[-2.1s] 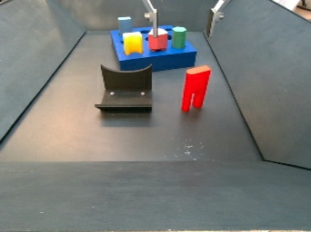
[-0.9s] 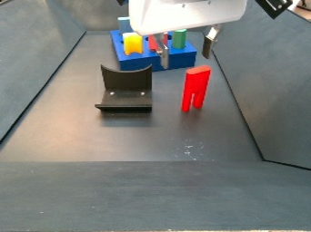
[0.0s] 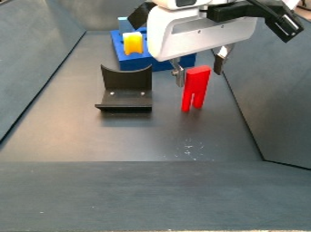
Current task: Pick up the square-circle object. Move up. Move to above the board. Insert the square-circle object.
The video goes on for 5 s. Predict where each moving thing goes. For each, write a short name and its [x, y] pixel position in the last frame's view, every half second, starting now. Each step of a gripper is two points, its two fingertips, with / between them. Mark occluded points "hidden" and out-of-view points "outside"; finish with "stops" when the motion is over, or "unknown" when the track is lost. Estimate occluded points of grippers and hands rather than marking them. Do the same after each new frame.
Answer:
red two-legged square-circle peg: [196, 88] [198, 86] [197, 85] [196, 83] [196, 77] [199, 57] [196, 31] hidden hidden hidden hidden
gripper: [182, 84]/[215, 74] [188, 91]/[208, 84] [191, 90]/[205, 85] [190, 87]/[204, 83] [189, 81]/[203, 77] [191, 63]/[206, 59] [187, 32]/[204, 28] outside outside outside outside

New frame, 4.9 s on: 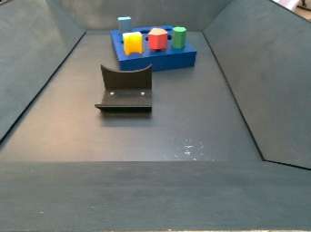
red two-legged square-circle peg: hidden hidden hidden hidden [166, 1] [164, 7] [159, 10] [162, 13] [164, 11] [163, 8] [163, 7]
gripper: outside outside outside outside outside [158, 5]/[168, 3] [154, 9]/[164, 7] [156, 13]/[167, 11] [158, 10]/[168, 8] outside [158, 5]/[169, 5]

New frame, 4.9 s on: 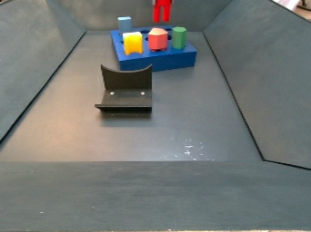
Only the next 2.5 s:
red two-legged square-circle peg: [162, 6] [164, 10] [165, 14] [166, 17] [168, 20] [169, 23]
gripper: [157, 4]/[168, 3] [159, 12]/[169, 11] [159, 14]/[169, 13] [161, 18]/[171, 17] [162, 20]/[172, 19] [162, 27]/[172, 26]

